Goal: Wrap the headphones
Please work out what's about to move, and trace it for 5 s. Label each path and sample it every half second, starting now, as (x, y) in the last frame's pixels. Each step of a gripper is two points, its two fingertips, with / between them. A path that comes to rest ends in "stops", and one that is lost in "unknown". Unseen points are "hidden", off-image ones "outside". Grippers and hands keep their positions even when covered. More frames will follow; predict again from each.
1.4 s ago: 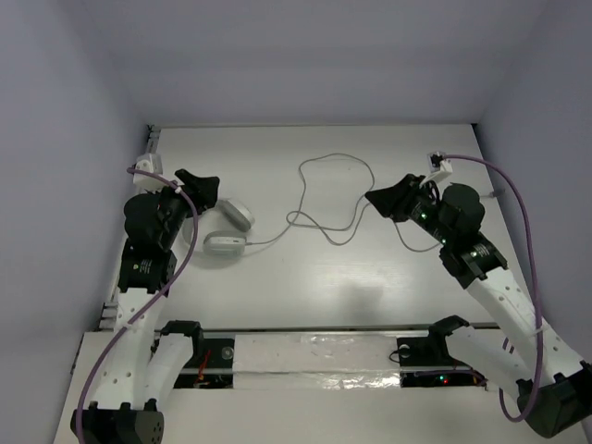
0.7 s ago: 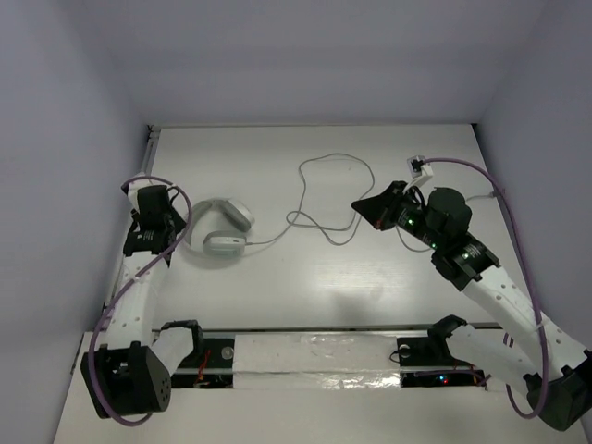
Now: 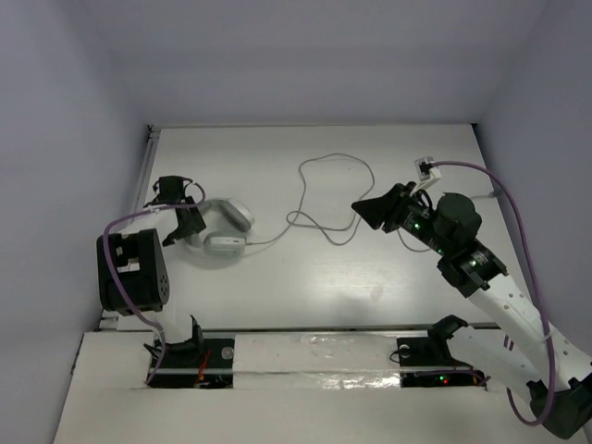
white wired headphones: (220, 228) (231, 221) (242, 214) (253, 190) (259, 167) (265, 147) (267, 141) (262, 132) (244, 101) (230, 73) (226, 71)
robot's left gripper: (174, 241)/(197, 232) (188, 232)/(200, 227) (197, 225)/(200, 224) (210, 177)/(215, 176) (217, 151)/(222, 151) (228, 146)/(232, 145) (234, 134)/(238, 134) (240, 122)/(242, 122) (238, 109)/(239, 107) (232, 85)/(232, 81) (226, 83)/(227, 80)
robot's right gripper: (352, 204)/(359, 202) (352, 204)/(359, 202) (354, 202)/(360, 201) (335, 195)/(339, 193) (316, 190)/(338, 173) (306, 185)/(316, 178) (292, 178)/(304, 171) (283, 177)/(291, 171) (256, 224)/(257, 223) (258, 243)/(264, 238) (263, 222)/(267, 219)

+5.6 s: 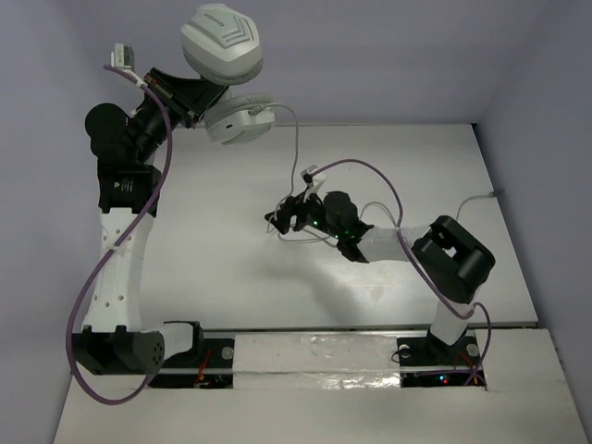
white wired headphones: (229, 73) (229, 71) (233, 73) (233, 73) (228, 69) (219, 63) (250, 112) (281, 160) (301, 192) (309, 197) (311, 196)
robot's left gripper: (225, 81)/(226, 78) (225, 76)/(226, 74) (228, 75)/(229, 73) (229, 76)/(230, 74) (224, 69)/(225, 66) (191, 95)/(194, 91) (228, 156)/(232, 153) (258, 187)/(263, 186) (261, 193)/(266, 193) (271, 193)/(276, 194) (278, 187)/(282, 187)
robot's right gripper: (265, 217)/(278, 207) (276, 228)/(287, 222) (280, 227)/(291, 218) (261, 222)/(273, 211) (249, 233)/(249, 233) (264, 283)/(264, 283) (291, 236)/(291, 236) (300, 192)/(300, 192) (352, 140)/(352, 140) (362, 151)/(362, 151) (366, 161)/(366, 161)

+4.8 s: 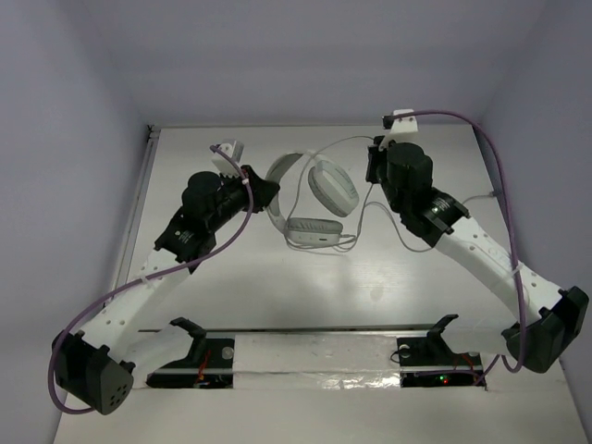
white wired headphones: (312, 199) (310, 193) (307, 186) (302, 161) (290, 119) (278, 107) (282, 136) (296, 172) (309, 204) (314, 217) (315, 222)
robot's left gripper: (275, 185)/(279, 185) (278, 183)/(282, 184) (275, 174)/(278, 174) (273, 157)/(276, 157) (254, 110)/(258, 108) (228, 107)/(232, 104) (224, 143)/(229, 141) (260, 177)/(266, 177) (265, 188)/(270, 190) (290, 201)/(295, 203) (289, 199)/(294, 202)
robot's right gripper: (372, 151)/(372, 151) (355, 173)/(355, 173) (319, 184)/(319, 184) (302, 199)/(305, 197) (276, 249)/(277, 248) (257, 285)/(258, 283) (264, 281)/(264, 281) (288, 206)/(288, 206) (332, 179)/(332, 179) (323, 172)/(323, 172) (364, 164)/(364, 164)

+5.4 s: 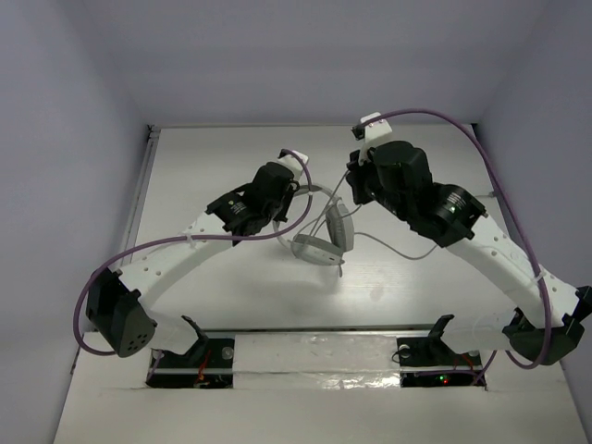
white wired headphones: (316, 227) (310, 228) (315, 232) (320, 227) (320, 225) (317, 201) (308, 166) (296, 133) (288, 117) (291, 138) (297, 163)
robot's left gripper: (279, 201)/(284, 203) (272, 201)/(277, 203) (279, 207)/(284, 209) (285, 198)/(290, 200) (291, 192)/(294, 195) (289, 176)/(292, 178) (278, 137)/(282, 139) (269, 113)/(271, 113) (257, 99)/(259, 98) (220, 112)/(224, 109) (254, 160)/(259, 159)
robot's right gripper: (349, 174)/(349, 174) (362, 195)/(362, 195) (369, 183)/(369, 183) (372, 184)/(372, 184) (355, 183)/(360, 183) (336, 187)/(346, 185) (320, 208)/(328, 205) (310, 220)/(318, 218) (292, 239)/(292, 239) (275, 278)/(275, 278) (304, 213)/(304, 213)

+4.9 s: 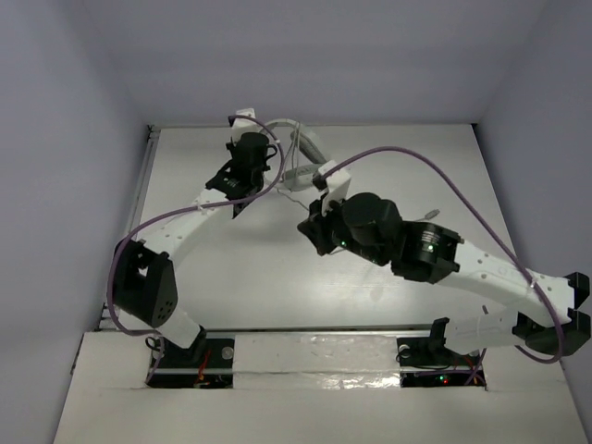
white wired headphones: (293, 155) (311, 193) (316, 207) (313, 192) (311, 175) (311, 144) (309, 118) (307, 122) (306, 154) (311, 187) (315, 213)
robot's left gripper: (248, 154)/(253, 154) (267, 183)/(272, 183) (272, 191)/(278, 191) (273, 184)/(279, 185) (267, 156)/(272, 157) (270, 129)/(275, 130) (267, 105)/(271, 104) (250, 90)/(255, 88) (238, 139)/(243, 137) (267, 190)/(272, 190) (271, 209)/(277, 209)
robot's right gripper: (298, 225)/(298, 225) (332, 177)/(332, 177) (358, 153)/(358, 153) (356, 154)/(359, 153) (334, 187)/(334, 187) (312, 208)/(315, 207) (307, 226)/(310, 225) (287, 259)/(287, 259) (260, 288)/(260, 288) (295, 235)/(295, 235) (337, 188)/(337, 188)

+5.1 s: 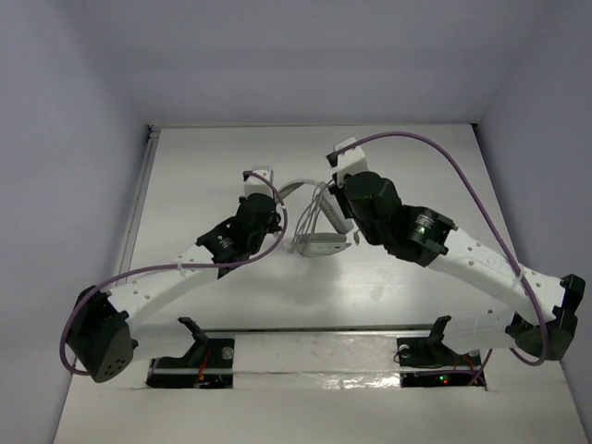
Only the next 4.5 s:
white wired headphones: (315, 218) (319, 226) (326, 227) (327, 217) (327, 204) (322, 197) (318, 195) (317, 193) (313, 186) (314, 180)
robot's left gripper: (270, 209)/(275, 209) (276, 213)/(281, 214) (284, 202)/(289, 203) (283, 198)/(288, 199) (283, 187)/(288, 187) (272, 188)/(277, 187) (274, 201)/(278, 199) (284, 204)/(288, 202) (271, 191)/(275, 190) (257, 191)/(287, 180)
robot's right gripper: (346, 182)/(346, 182) (359, 165)/(359, 165) (348, 183)/(353, 182) (339, 189)/(339, 189) (321, 207)/(324, 206) (310, 224)/(310, 224) (309, 240)/(310, 241) (312, 251)/(316, 257) (325, 251)/(334, 260) (352, 212)/(369, 217)

